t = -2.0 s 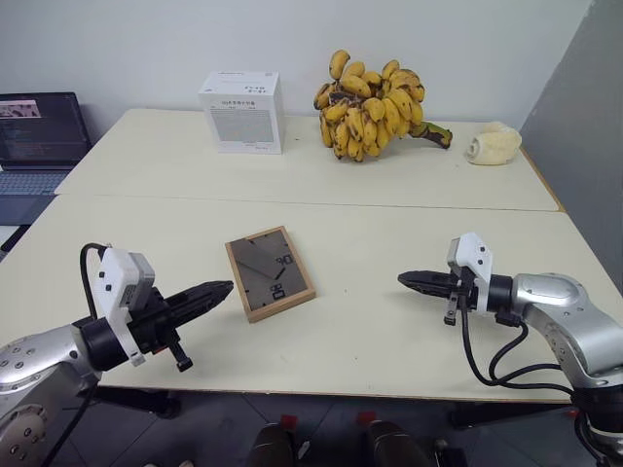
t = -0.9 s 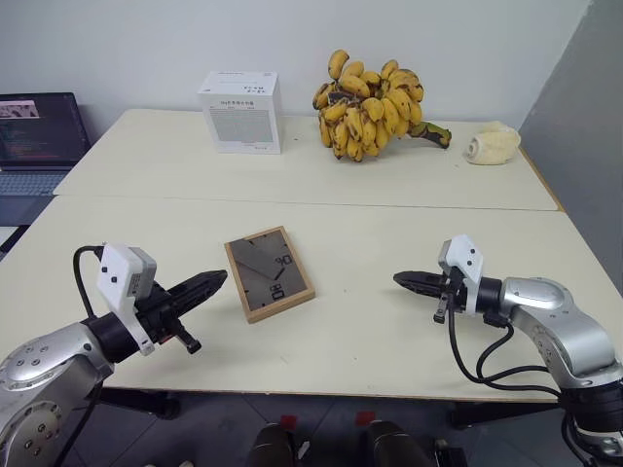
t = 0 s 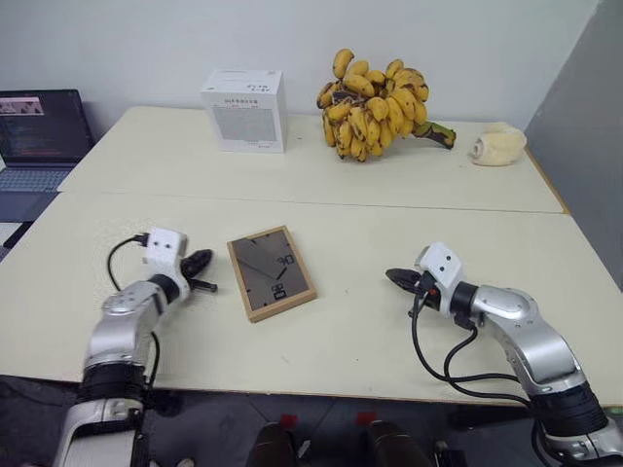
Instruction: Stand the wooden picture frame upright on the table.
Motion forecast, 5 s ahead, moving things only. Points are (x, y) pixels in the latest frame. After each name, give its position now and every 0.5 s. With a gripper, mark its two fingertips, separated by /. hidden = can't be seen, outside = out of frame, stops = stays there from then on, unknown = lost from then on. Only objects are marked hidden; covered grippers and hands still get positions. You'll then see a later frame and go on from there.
wooden picture frame: (270, 273) (313, 268) (322, 271) (340, 269) (344, 269) (344, 269) (343, 269) (339, 269) (332, 266) (328, 257) (328, 245)
left gripper: (211, 251)/(210, 255) (287, 244)/(286, 248) (279, 277)/(278, 281) (306, 291)/(305, 295) (290, 287)/(288, 291) (297, 286)/(290, 293) (306, 280)/(298, 288) (316, 279)/(308, 290) (319, 279)/(311, 290) (316, 273)/(310, 282) (313, 263)/(309, 270)
right gripper: (386, 273)/(387, 270) (391, 273)/(393, 270) (395, 286)/(397, 283) (390, 283)/(392, 280) (397, 283)/(399, 280) (399, 282)/(401, 279) (394, 278)/(396, 275) (380, 274)/(382, 271) (365, 280)/(367, 277) (364, 281)/(366, 278) (372, 280)/(374, 277)

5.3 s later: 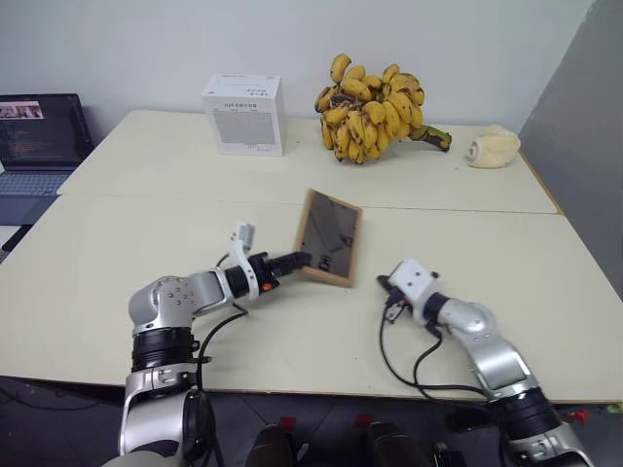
wooden picture frame: (328, 237) (328, 196) (337, 182) (339, 181) (342, 181) (338, 193) (339, 211) (341, 217) (343, 216) (340, 219) (333, 225)
left gripper: (311, 257)/(308, 263) (304, 228)/(300, 234) (311, 219)/(307, 225) (314, 218)/(310, 224) (317, 217)/(313, 223) (313, 226)/(310, 232) (311, 240)/(307, 245) (312, 246)/(308, 250) (313, 244)/(310, 249) (310, 241)/(304, 247) (305, 238)/(296, 246)
right gripper: (377, 279)/(379, 276) (383, 217)/(393, 207) (364, 186)/(381, 173) (349, 182)/(371, 169) (338, 178)/(369, 163) (409, 212)/(440, 172) (388, 222)/(408, 185) (378, 216)/(388, 186) (378, 207)/(382, 183) (375, 208)/(378, 188) (371, 213)/(373, 195)

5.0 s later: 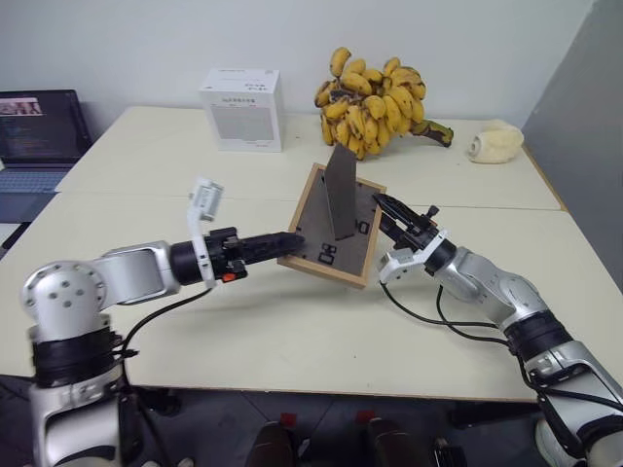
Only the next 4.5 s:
wooden picture frame: (333, 225) (308, 234) (283, 248) (285, 252) (310, 255) (321, 257) (322, 258) (323, 260) (331, 252) (331, 252)
left gripper: (305, 238)/(296, 246) (260, 250)/(243, 242) (226, 274)/(203, 255) (214, 282)/(190, 259) (222, 293)/(201, 268) (229, 297)/(209, 271) (237, 298)/(216, 270) (243, 299)/(222, 270) (248, 296)/(227, 268) (255, 283)/(234, 254)
right gripper: (371, 213)/(373, 195) (347, 236)/(351, 218) (320, 264)/(328, 247) (317, 282)/(325, 266) (327, 298)/(336, 282) (332, 305)/(341, 289) (334, 306)/(343, 290) (336, 306)/(346, 290) (341, 314)/(353, 283) (387, 304)/(399, 267)

